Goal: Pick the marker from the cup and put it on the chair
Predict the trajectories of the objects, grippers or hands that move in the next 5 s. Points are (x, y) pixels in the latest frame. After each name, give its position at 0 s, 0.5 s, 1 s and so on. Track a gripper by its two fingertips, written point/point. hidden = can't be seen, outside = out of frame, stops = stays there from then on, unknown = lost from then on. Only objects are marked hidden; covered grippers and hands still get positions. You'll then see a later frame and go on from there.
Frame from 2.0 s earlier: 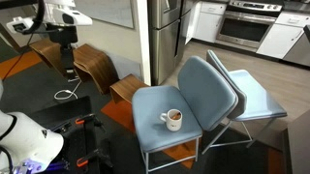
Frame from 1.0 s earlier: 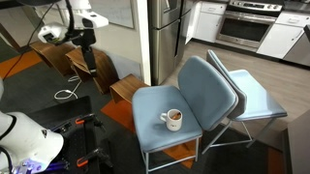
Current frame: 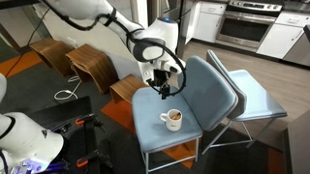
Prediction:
gripper: (164, 98)/(159, 86) (173, 107)/(168, 96) (175, 112)/(171, 102) (178, 117)/(175, 108) (180, 118)/(178, 110) (177, 120)/(175, 113) (178, 123)/(176, 113) (175, 123)/(174, 114) (175, 120)/(174, 116) (173, 118)/(172, 113) (174, 121)/(173, 116)

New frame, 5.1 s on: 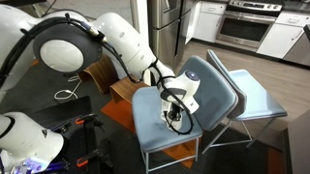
orange and white marker: hidden hidden (174, 118) (174, 118) (174, 118) (174, 118) (175, 117) (174, 113) (165, 99) (156, 94) (155, 101)
gripper: (173, 121)/(173, 116) (172, 118)/(172, 116) (173, 118)/(173, 118) (174, 121)/(174, 115) (174, 121)/(174, 115) (176, 120)/(176, 117) (177, 120)/(177, 117) (179, 115)/(179, 113) (171, 100)/(170, 98) (157, 88)/(156, 87) (160, 92)/(158, 88)

